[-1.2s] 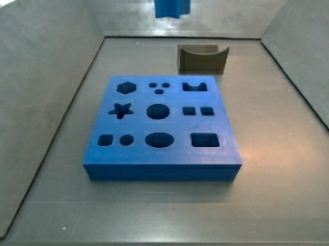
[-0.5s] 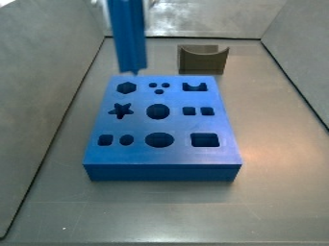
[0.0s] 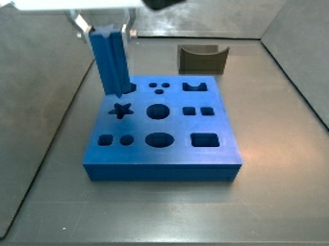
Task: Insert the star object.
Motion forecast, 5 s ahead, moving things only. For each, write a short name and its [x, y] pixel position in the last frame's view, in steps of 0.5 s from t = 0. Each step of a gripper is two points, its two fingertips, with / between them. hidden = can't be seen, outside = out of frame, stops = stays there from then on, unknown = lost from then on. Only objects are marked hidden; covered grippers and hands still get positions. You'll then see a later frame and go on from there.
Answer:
blue star-shaped peg: [112, 62] [112, 84] [113, 87] [114, 87] [114, 87] [113, 88] [110, 91] [108, 96] [106, 100] [103, 113] hidden
blue block with shaped holes: [162, 127] [162, 127] [162, 127] [162, 127] [162, 127] [161, 128] [157, 129] [156, 131] [154, 133] [149, 141] [147, 143]
gripper: [124, 55]/[99, 56] [123, 77]/[100, 77] [124, 82]/[101, 80] [127, 84]/[106, 80] [126, 84]/[105, 80] [130, 81]/[109, 77] [122, 90]/[102, 85] [120, 101]/[101, 95] [119, 104]/[101, 98] [114, 112]/[95, 107] [113, 117]/[94, 111]

